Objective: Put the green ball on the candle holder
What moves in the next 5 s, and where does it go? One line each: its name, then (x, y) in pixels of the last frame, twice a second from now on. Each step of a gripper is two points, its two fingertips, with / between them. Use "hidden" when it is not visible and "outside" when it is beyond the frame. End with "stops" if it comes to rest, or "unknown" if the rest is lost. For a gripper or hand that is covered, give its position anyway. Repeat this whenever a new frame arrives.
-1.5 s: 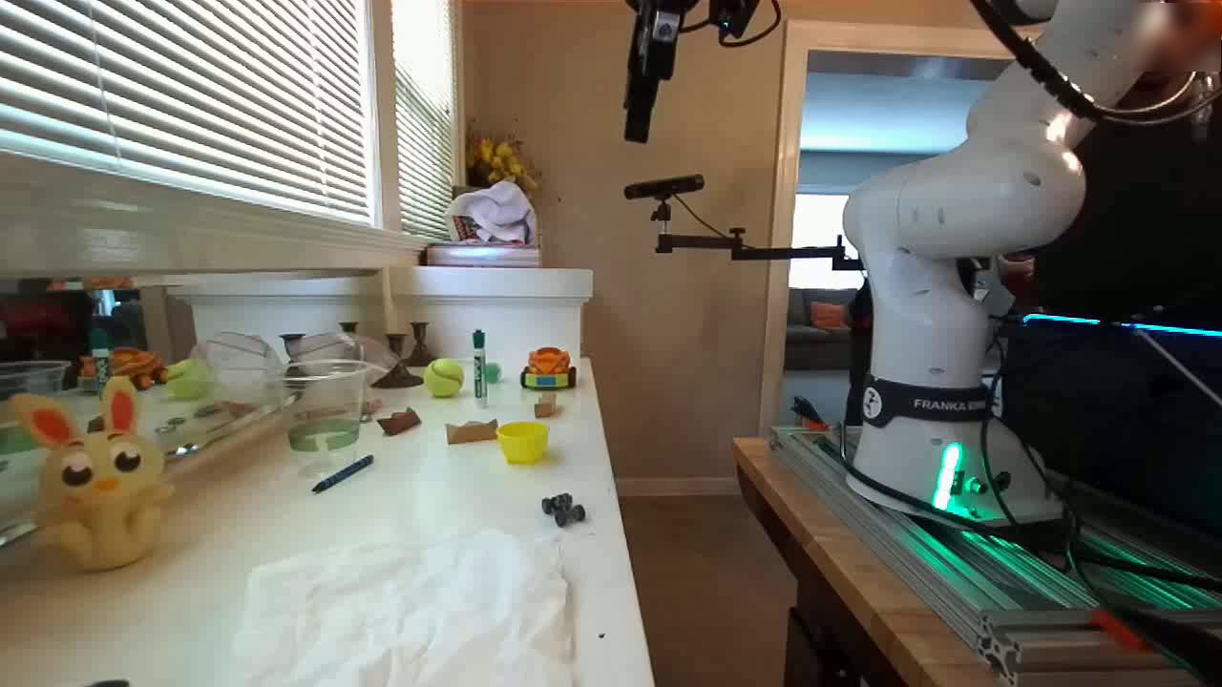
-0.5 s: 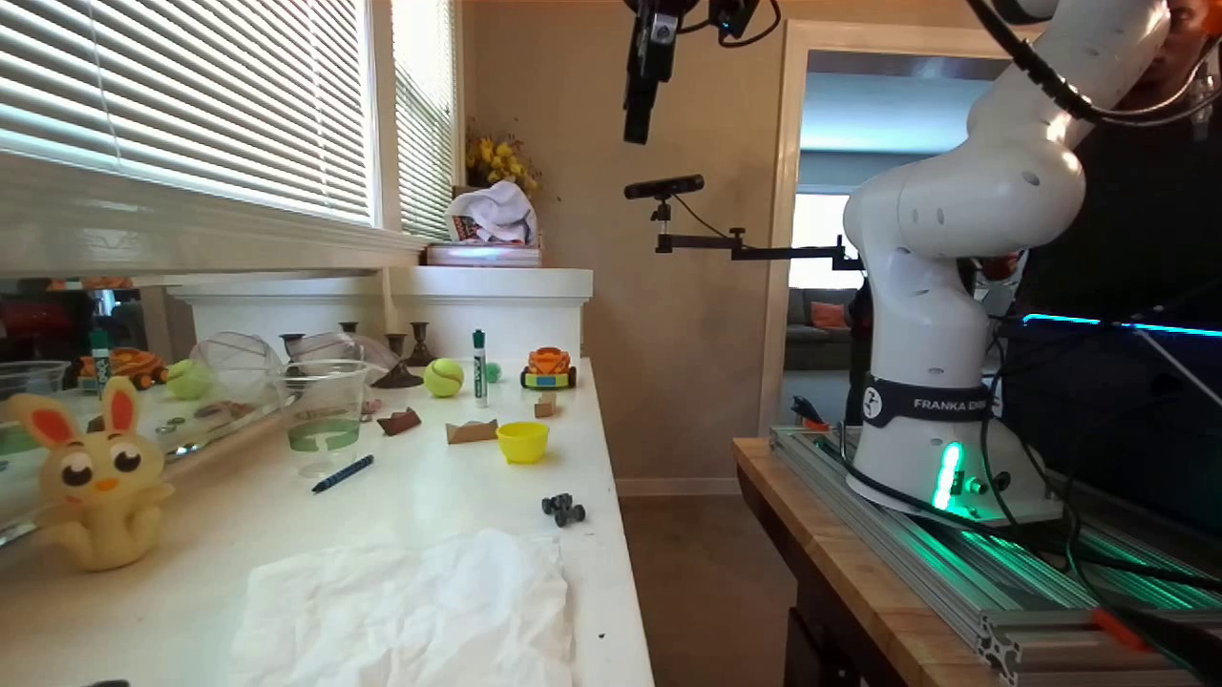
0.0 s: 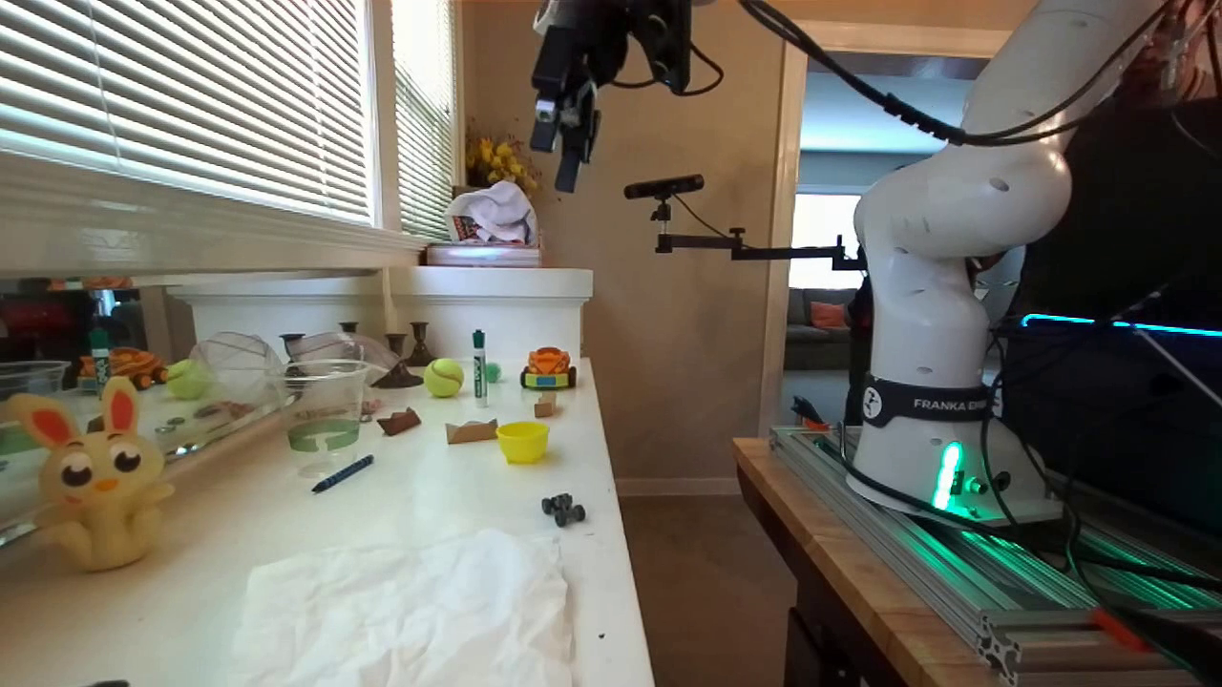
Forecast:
gripper: (564, 191)/(542, 153) (525, 204)/(488, 172) (522, 206)/(482, 177) (521, 240)/(473, 232) (510, 255)/(460, 253) (503, 265)/(454, 264) (479, 290)/(432, 286) (471, 309)/(424, 305) (470, 318)/(425, 317) (459, 334)/(416, 336) (461, 347)/(420, 352)

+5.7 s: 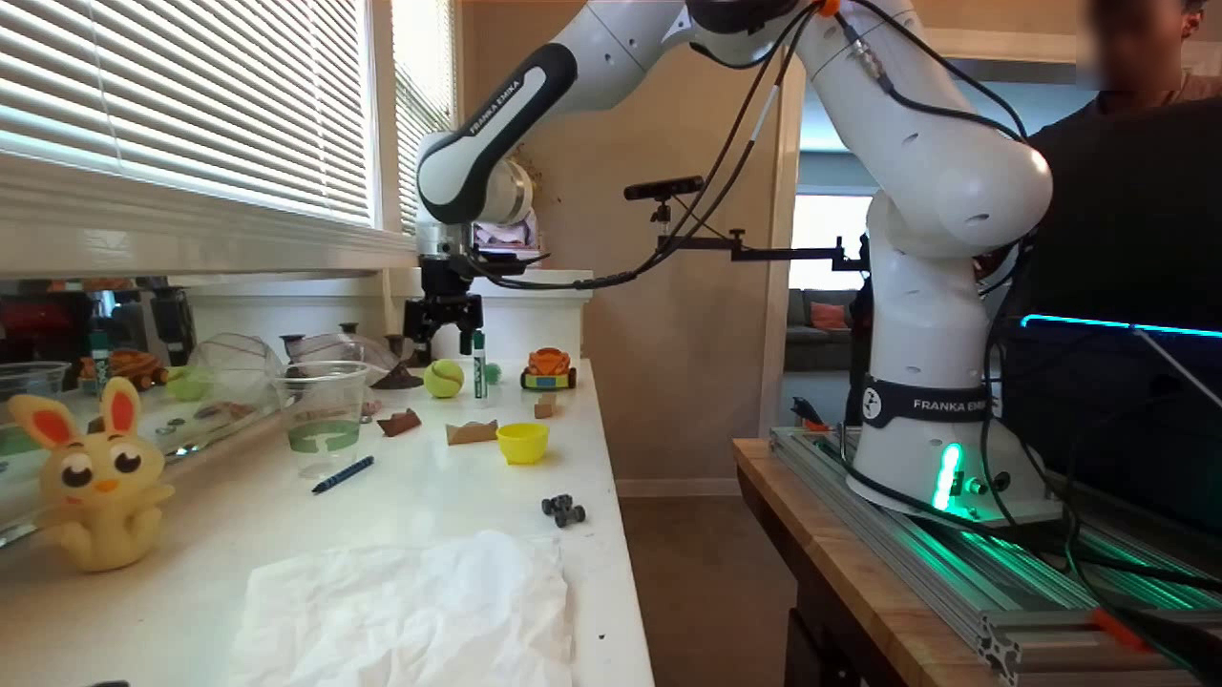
green tennis ball: (443, 378) (443, 378) (443, 378) (443, 377) (441, 359) (438, 305) (428, 305) (417, 305) (409, 307) stops
gripper: (466, 353)/(428, 363) (467, 360)/(431, 372) (463, 362)/(426, 374) (457, 369)/(431, 378) (452, 353)/(427, 360) (454, 299)/(429, 302) (445, 293)/(418, 294) (434, 300)/(406, 301) (421, 304)/(393, 304) stops

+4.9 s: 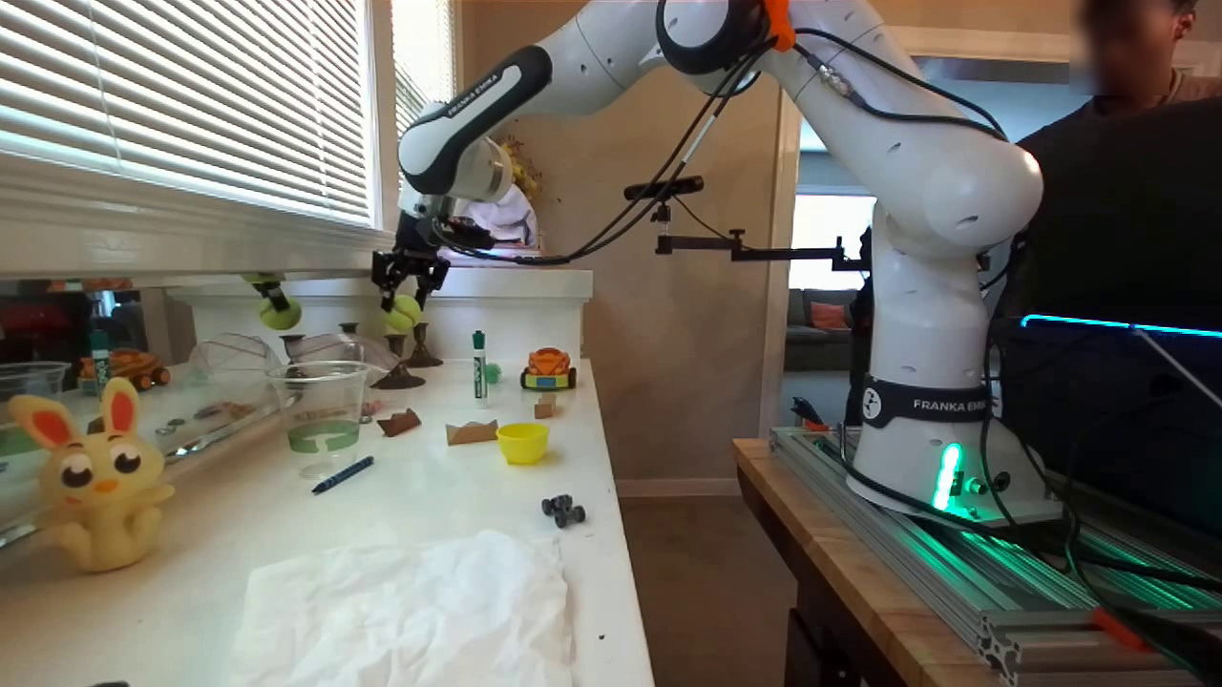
gripper: (418, 308)/(389, 308) (418, 309)/(389, 310) (419, 312)/(390, 313) (415, 312)/(387, 312) (409, 312)/(380, 312) (409, 314)/(380, 314) (415, 308)/(373, 307) (418, 295)/(376, 294) (450, 254)/(418, 247) (474, 255)/(454, 246) (491, 281)/(473, 284)

